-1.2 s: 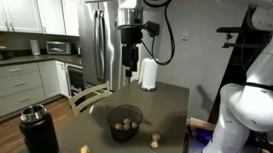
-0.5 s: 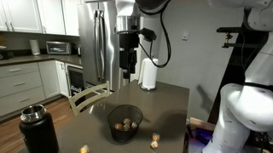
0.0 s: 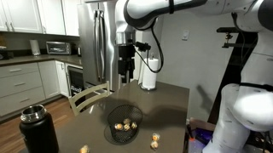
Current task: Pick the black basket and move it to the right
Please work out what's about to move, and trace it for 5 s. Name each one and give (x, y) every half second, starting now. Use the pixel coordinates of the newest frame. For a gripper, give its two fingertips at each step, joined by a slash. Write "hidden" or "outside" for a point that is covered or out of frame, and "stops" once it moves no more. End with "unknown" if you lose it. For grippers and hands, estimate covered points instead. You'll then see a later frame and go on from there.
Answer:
black wire basket with candies: (125, 123) (125, 123) (125, 123) (125, 123) (125, 124) (126, 125) (126, 126) (120, 108) (117, 89) (118, 85) (123, 83)
gripper: (131, 78)/(125, 83) (136, 89)/(131, 94) (136, 96)/(133, 102) (134, 103)/(132, 108) (133, 111)/(131, 115) (131, 117)/(131, 119) (130, 118)/(130, 119) (125, 100)/(125, 100) (124, 84)/(123, 84) (127, 82)/(127, 82) (134, 82)/(133, 82)

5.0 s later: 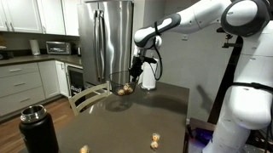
black wire basket with candies: (123, 83) (128, 85) (130, 91) (130, 94) (130, 96) stops
gripper: (134, 82)/(133, 82) (139, 84)/(138, 84) (141, 89)/(140, 89) (141, 94)/(140, 94) (141, 95)/(141, 95) (141, 96)/(140, 96) (143, 95)/(137, 94) (143, 92)/(134, 91) (143, 89)/(133, 88) (143, 87)/(133, 87) (141, 88)/(131, 89)

